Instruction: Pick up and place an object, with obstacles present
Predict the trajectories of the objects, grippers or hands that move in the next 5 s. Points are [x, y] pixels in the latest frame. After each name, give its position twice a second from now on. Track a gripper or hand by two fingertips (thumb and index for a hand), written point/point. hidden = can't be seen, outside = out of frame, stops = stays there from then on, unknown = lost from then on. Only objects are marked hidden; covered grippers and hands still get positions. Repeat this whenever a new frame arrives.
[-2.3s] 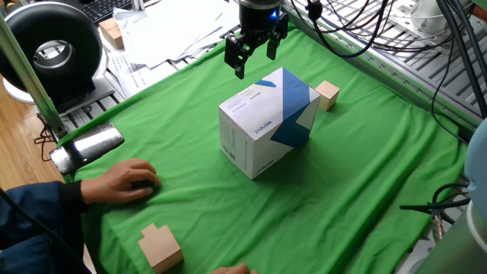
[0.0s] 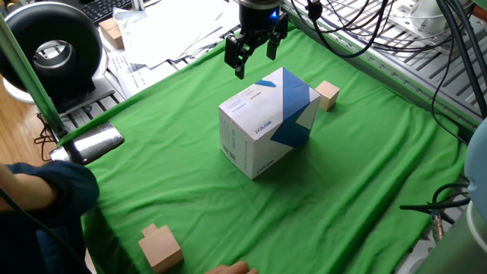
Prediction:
gripper: [242, 76]/[270, 59] [242, 76]/[270, 59] [242, 76]/[270, 59] [256, 78]/[257, 78] [259, 86]/[260, 85] [270, 78]/[271, 77] [277, 74]/[277, 73] [277, 71]/[277, 71] [272, 67]/[272, 67] [268, 61]/[268, 61] [272, 57]/[272, 56]

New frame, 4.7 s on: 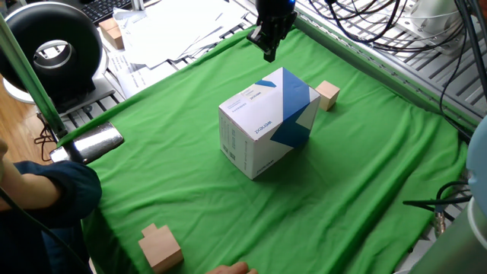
medium wooden cube: [327, 96] [327, 96] [327, 96] [327, 96] [327, 96] [327, 96] [326, 97] [326, 93] [324, 84] [307, 59] [279, 67]
gripper: [269, 60]/[270, 60] [279, 50]/[280, 49] [302, 56]/[311, 42] [313, 76]/[324, 63] [317, 89]/[329, 77] [317, 93]/[329, 81] [316, 96]/[325, 87] [316, 93]/[325, 85] [319, 83]/[319, 83] [304, 56]/[304, 56] [270, 64]/[271, 64]

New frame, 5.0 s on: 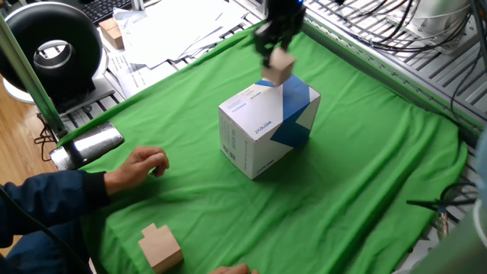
medium wooden cube: [279, 67] [271, 70] [272, 65] [271, 73] [252, 94] [266, 84] [266, 94] [238, 118] [204, 135] [194, 137] [196, 137]
white and blue cardboard box: [269, 123] [269, 123] [269, 123] [265, 119] [260, 114] [269, 103] stops
large wooden cube: [161, 250] [161, 250] [161, 250] [161, 250] [161, 250] [161, 250] [161, 250] [161, 250] [215, 167] [223, 179] [214, 190]
hand on the left: [164, 158]/[158, 174] [167, 144]/[165, 162] [174, 150]/[181, 156] [177, 155]/[189, 157] [210, 152]/[200, 111] [225, 132]/[212, 98] [192, 150]/[194, 142] [184, 154]/[190, 154] [158, 131]/[169, 145] [147, 119]/[160, 132] [144, 117]/[158, 128]
hand on the right: [247, 265]/[256, 272] [244, 262]/[256, 270] [237, 183]/[264, 179] [231, 171]/[247, 163] [222, 182]/[228, 161] [232, 180]/[238, 168] [216, 173]/[232, 164] [158, 240]/[179, 215] [194, 166]/[224, 149] [204, 175]/[229, 166] [194, 188]/[220, 176]
gripper: [273, 63]/[273, 62] [267, 66]/[267, 65] [268, 59]/[269, 59] [268, 67]/[268, 67] [248, 87]/[249, 87] [261, 81]/[261, 81] [263, 87]/[263, 87] [232, 114]/[233, 114] [199, 129]/[200, 128] [193, 133]/[193, 133] [189, 136]/[202, 130]

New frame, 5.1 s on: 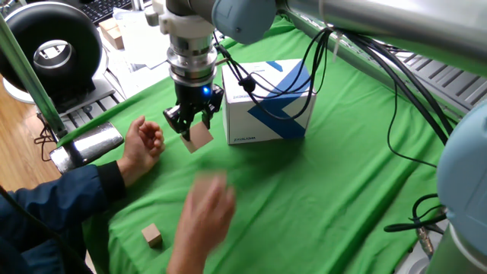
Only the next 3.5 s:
medium wooden cube: [196, 137] [197, 136] [199, 133] [192, 144] stops
large wooden cube: [211, 192] [187, 243] stops
hand on the left: [144, 116]/[158, 128] [145, 118]/[160, 130] [147, 119]/[161, 132] [148, 120]/[162, 132] [148, 120]/[162, 133] [150, 122]/[163, 135] [169, 125]/[175, 128] [228, 110]/[222, 56]
hand on the right: [191, 190]/[217, 177] [167, 245]/[202, 228] [241, 235]/[247, 240] stops
gripper: [189, 137]/[204, 128] [187, 138]/[207, 125] [186, 135]/[210, 118] [187, 136]/[209, 120] [199, 130]/[205, 126] [232, 112]/[232, 112] [253, 89]/[253, 89] [255, 73]/[256, 73]

